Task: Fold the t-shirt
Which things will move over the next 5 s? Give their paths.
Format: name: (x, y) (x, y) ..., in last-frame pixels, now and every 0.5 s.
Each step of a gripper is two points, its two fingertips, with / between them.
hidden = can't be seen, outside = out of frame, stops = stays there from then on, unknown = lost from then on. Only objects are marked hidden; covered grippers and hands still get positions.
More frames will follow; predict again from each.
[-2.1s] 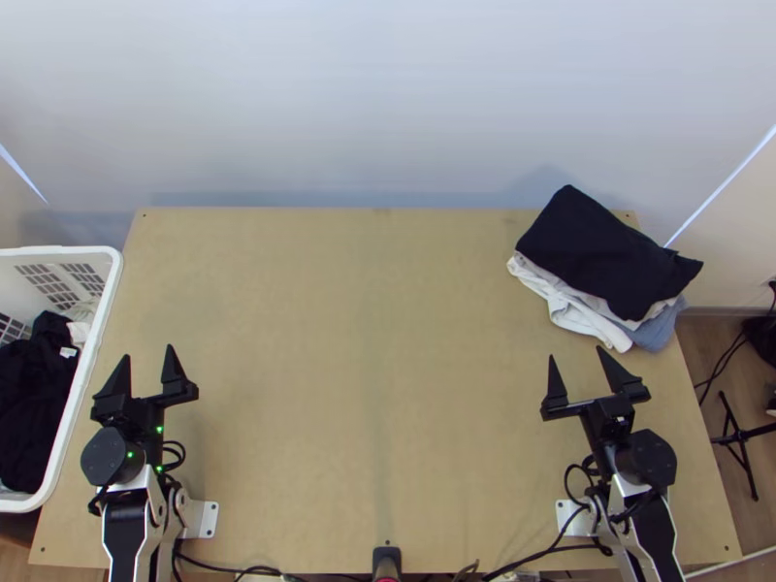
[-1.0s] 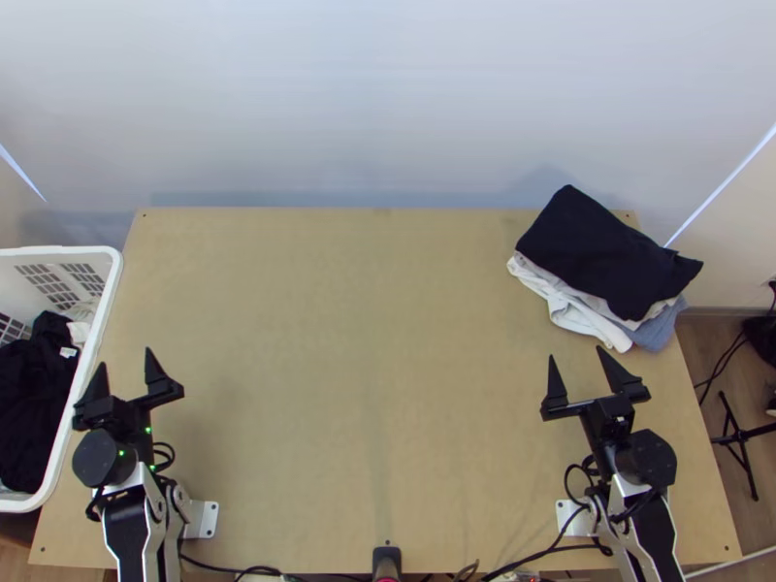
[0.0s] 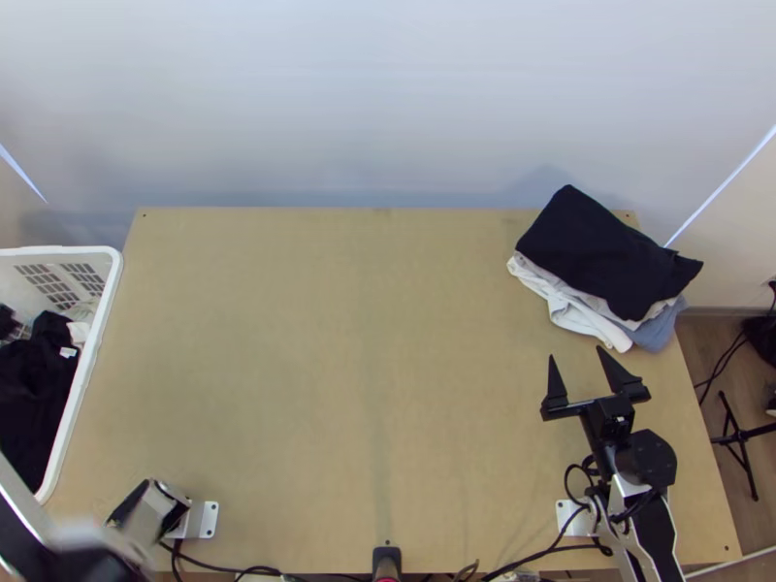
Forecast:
black t-shirt with chess print: (24, 415) (24, 415) (24, 415) (24, 415) (24, 407) (20, 369) (35, 302) (108, 280) (187, 305) (245, 339) (243, 346)
robot's left gripper: outside outside/(14, 342) (38, 393)/(60, 360) (47, 396)/(63, 377) (42, 377)/(42, 377) outside outside (175, 133)/(175, 133) (378, 304)/(378, 304) (467, 351)/(467, 351) (318, 330)/(318, 330)

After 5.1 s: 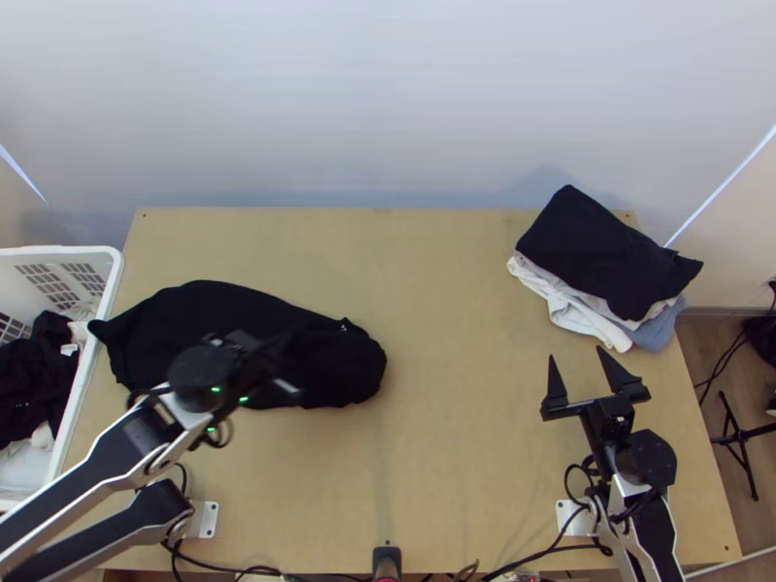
robot's left gripper: (292, 337)/(292, 337) (235, 365)/(235, 365) (210, 361)/(249, 377) (179, 355)/(223, 355) (159, 381)/(203, 368) (141, 393)/(185, 374) (138, 391)/(182, 371) (127, 383)/(173, 364) (118, 390)/(163, 371) (119, 381)/(164, 363) (120, 379)/(165, 361)
robot's right gripper: (546, 356)/(596, 346) (546, 356)/(596, 346) (546, 356)/(596, 346) (546, 356)/(596, 346) (546, 356)/(595, 346) (541, 358)/(589, 347) (474, 368)/(512, 329) (353, 404)/(362, 354) (300, 403)/(305, 363) (299, 394)/(304, 363) (311, 384)/(314, 368)

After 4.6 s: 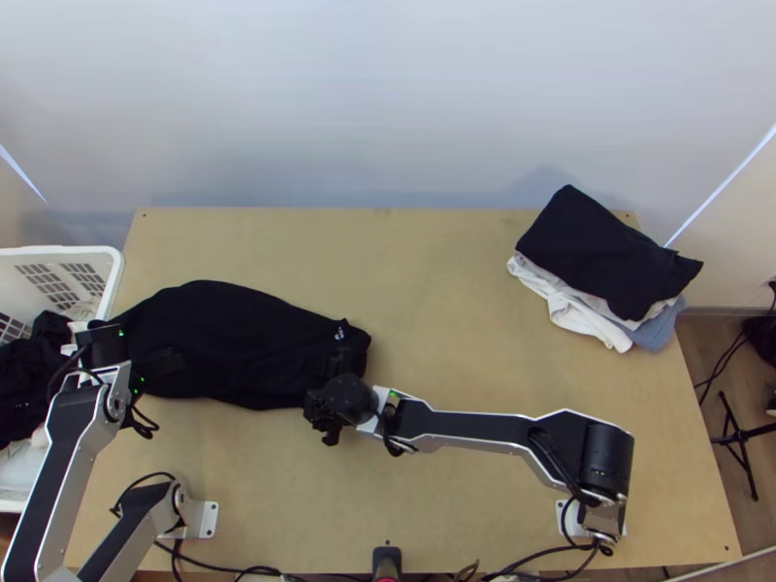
black t-shirt with chess print: (234, 346) (234, 346) (271, 327) (308, 309) (346, 291) (382, 252) (383, 200) (325, 285) (343, 358) (349, 356) (354, 354)
robot's left gripper: (119, 380)/(164, 362) (120, 379)/(165, 361) (119, 381)/(164, 362) (117, 375)/(161, 356) (123, 363)/(168, 346) (137, 346)/(182, 330) (138, 338)/(182, 322) (145, 336)/(188, 319) (171, 328)/(216, 319) (258, 333)/(297, 359) (313, 377)/(337, 419)
robot's right gripper: (302, 393)/(307, 363) (311, 382)/(314, 368) (299, 337)/(299, 336) (379, 208)/(379, 208) (454, 163)/(455, 163) (435, 81)/(436, 81) outside (318, 41)/(318, 41) (367, 207)/(368, 207) (407, 209)/(407, 209) (420, 204)/(421, 204)

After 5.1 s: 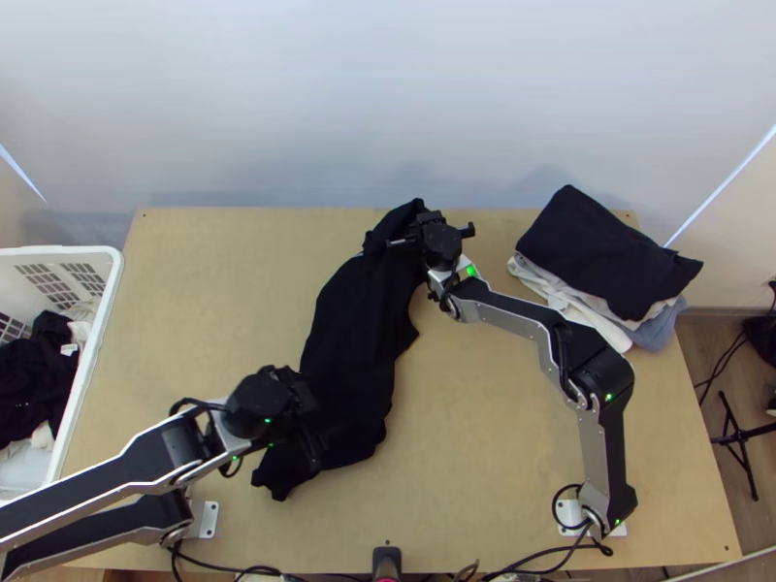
black t-shirt with chess print: (354, 354) (354, 354) (354, 354) (353, 354) (347, 354) (334, 353) (320, 350) (315, 350) stops
robot's left gripper: (322, 383)/(344, 426) (355, 403)/(373, 446) (366, 416)/(380, 452) (378, 422)/(379, 423) (347, 362)/(347, 362) (272, 306)/(272, 306) (228, 286)/(228, 286) (221, 285)/(252, 280) (251, 342)/(279, 324) (243, 346)/(251, 334) (265, 346)/(267, 343)
robot's right gripper: (421, 204)/(422, 204) (425, 206)/(425, 206) (426, 209)/(426, 209) (427, 207)/(428, 207) (430, 209)/(430, 208) (432, 218)/(432, 218) (429, 231)/(429, 230) (426, 235)/(427, 235) stops

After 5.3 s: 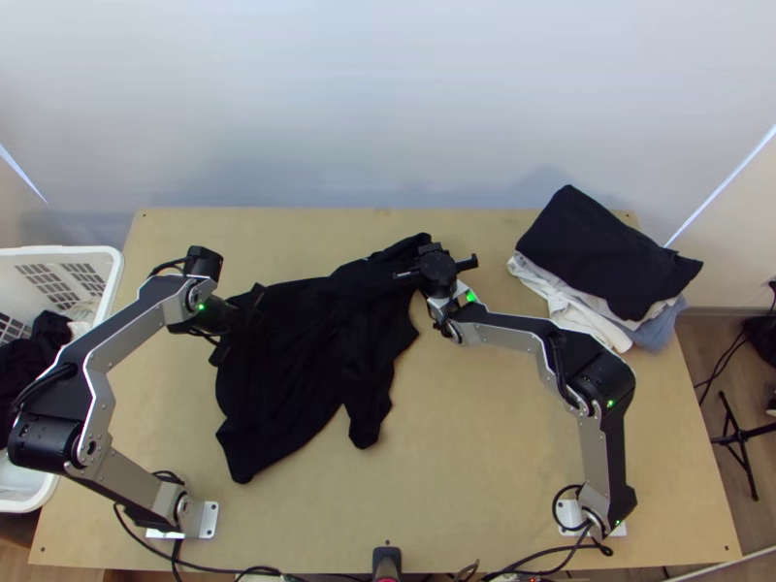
black t-shirt with chess print: (314, 350) (314, 350) (314, 349) (315, 349) (317, 339) (321, 317) (325, 296) (331, 262) (340, 212) (349, 161) (368, 129)
robot's left gripper: (271, 342)/(274, 338) (270, 348)/(279, 335) (271, 356)/(281, 342) (277, 339)/(277, 339) (232, 282)/(232, 282) (170, 235)/(170, 235) (133, 189)/(133, 189) (125, 174)/(125, 174) (128, 169)/(128, 169) (86, 102)/(86, 102) outside
robot's right gripper: (428, 240)/(428, 240) (424, 242)/(424, 242) (424, 241)/(424, 241) (425, 241)/(425, 241) (434, 210)/(434, 210) (414, 213)/(414, 213) (441, 182)/(441, 182) (444, 189)/(446, 190) (453, 190)/(453, 190) (507, 93)/(507, 93) outside

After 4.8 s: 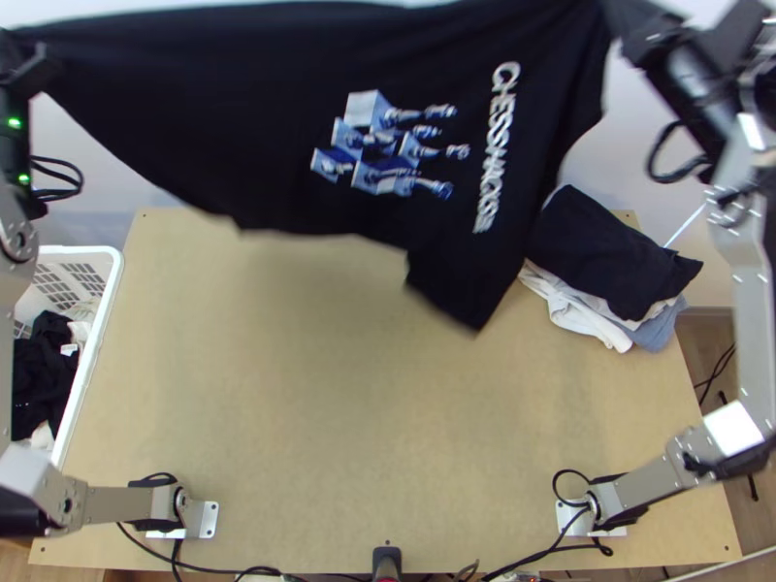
black t-shirt with chess print: (354, 131) (388, 125) (378, 355) (361, 416) (368, 406) (373, 385) (376, 346) (378, 334) stops
robot's left gripper: (3, 26)/(3, 26) outside outside (122, 274)/(122, 274) (184, 256)/(184, 256) (205, 228)/(205, 228) (206, 211)/(206, 211) (199, 199)/(220, 188) (177, 209)/(207, 189) (172, 254)/(205, 233) (159, 272)/(194, 251)
robot's right gripper: outside outside outside (554, 265)/(555, 265) (495, 275)/(495, 275) (484, 241)/(484, 241) (503, 201)/(503, 201) (498, 175)/(521, 183) (534, 187)/(558, 217) (534, 349)/(562, 374) (530, 404)/(549, 417)

